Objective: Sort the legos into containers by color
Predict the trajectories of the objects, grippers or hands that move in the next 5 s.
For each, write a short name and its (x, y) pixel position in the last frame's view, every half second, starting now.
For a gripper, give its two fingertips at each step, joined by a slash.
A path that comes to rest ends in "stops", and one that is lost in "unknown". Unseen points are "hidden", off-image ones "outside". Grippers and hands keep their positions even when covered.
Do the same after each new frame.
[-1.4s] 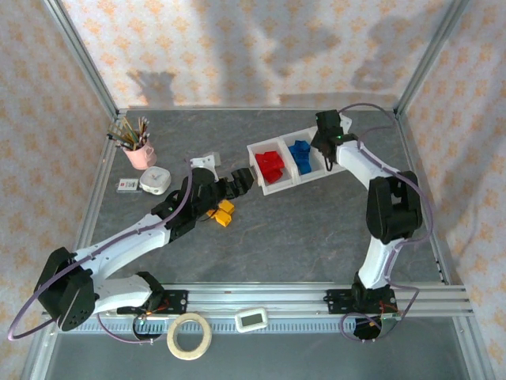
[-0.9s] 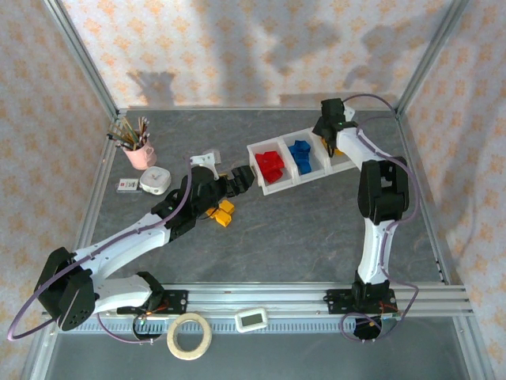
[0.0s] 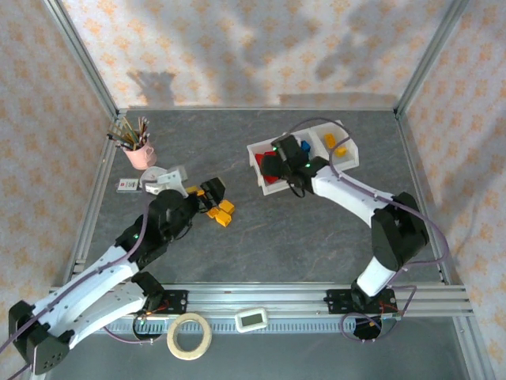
yellow lego block: (226, 207) hidden hidden hidden (233, 211) hidden (315, 158) (320, 156) (327, 152) (331, 152) (333, 156)
robot's left gripper: (196, 187)/(219, 179) (173, 203)/(195, 191) (171, 206)/(194, 194) (172, 207)/(195, 195) (172, 206)/(195, 194) (184, 203)/(206, 193) (210, 191)/(232, 183) (224, 184)/(246, 177) (226, 182)/(248, 175) (224, 180)/(247, 173) (195, 186)/(218, 178)
robot's right gripper: (267, 164)/(290, 167) (226, 198)/(245, 195) (214, 205)/(234, 201) (222, 205)/(237, 202) (227, 203)/(235, 201) (241, 187)/(248, 186) (295, 150)/(302, 152) (322, 145)/(329, 147) (331, 127)/(338, 130) (323, 132)/(338, 137) (269, 163)/(288, 163)

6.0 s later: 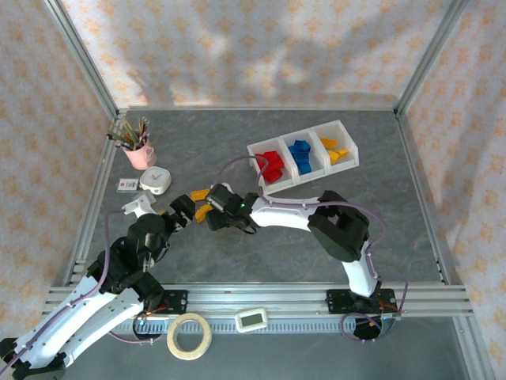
curved yellow lego brick: (203, 212) (203, 212) (203, 212) (203, 212) (203, 212) (203, 212) (203, 212) (203, 212) (203, 213) (205, 216) (211, 221)
robot's left gripper: (166, 211)/(187, 197) (167, 212)/(188, 198) (171, 211)/(193, 197) (196, 193)/(219, 184) (219, 181)/(242, 174) (219, 177)/(242, 170) (203, 174)/(225, 166) (175, 191)/(199, 180) (161, 201)/(185, 188) (157, 204)/(179, 190) (158, 205)/(181, 192)
robot's right gripper: (213, 220)/(231, 212) (220, 218)/(231, 214) (227, 207)/(235, 204) (279, 151)/(287, 152) (336, 137)/(343, 140) (329, 129)/(343, 134) (294, 140)/(314, 144) (228, 192)/(250, 187) (196, 207)/(219, 203) (197, 206)/(220, 203) (210, 212)/(229, 209)

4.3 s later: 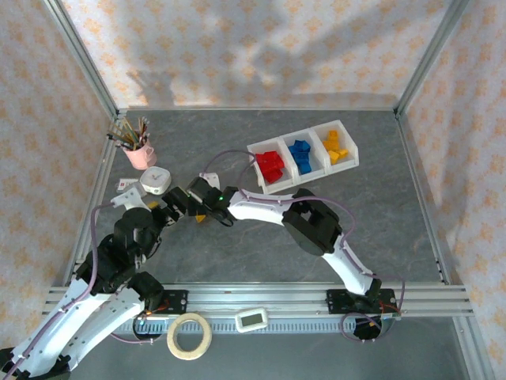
curved yellow lego brick: (202, 214) (208, 219) (214, 224) hidden hidden hidden hidden hidden (334, 146) stops
robot's left gripper: (157, 202)/(180, 189) (157, 204)/(180, 191) (159, 205)/(182, 192) (159, 205)/(182, 191) (162, 203)/(185, 190) (168, 200)/(191, 188) (189, 192)/(211, 182) (217, 184)/(238, 176) (218, 180)/(241, 172) (199, 178)/(221, 170) (168, 196)/(191, 185)
robot's right gripper: (194, 205)/(218, 202) (205, 210)/(226, 207) (211, 216)/(233, 212) (223, 223)/(244, 220) (230, 227)/(241, 225) (231, 225)/(236, 224) (264, 175)/(269, 175) (335, 137)/(339, 139) (328, 132)/(341, 136) (277, 150)/(296, 150) (219, 191)/(237, 182)

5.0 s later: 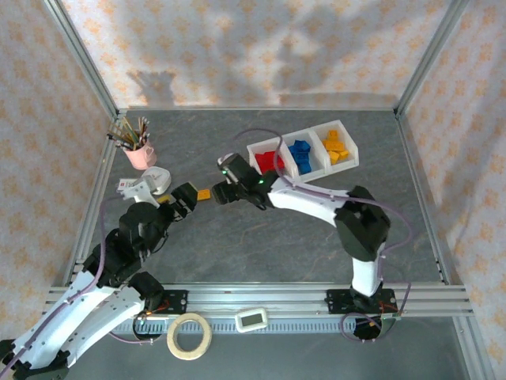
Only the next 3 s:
long yellow lego brick: (200, 195) (199, 194) (198, 190) hidden hidden hidden (334, 153)
robot's left gripper: (169, 196)/(191, 184) (161, 203)/(183, 189) (158, 204)/(181, 190) (161, 202)/(184, 189) (192, 189)/(215, 180) (203, 181)/(227, 173) (139, 182)/(165, 166)
robot's right gripper: (219, 191)/(238, 181) (205, 202)/(221, 188) (194, 195)/(204, 186) (202, 192)/(207, 188) (296, 130)/(303, 130) (328, 133)/(342, 137) (356, 151)/(383, 163)

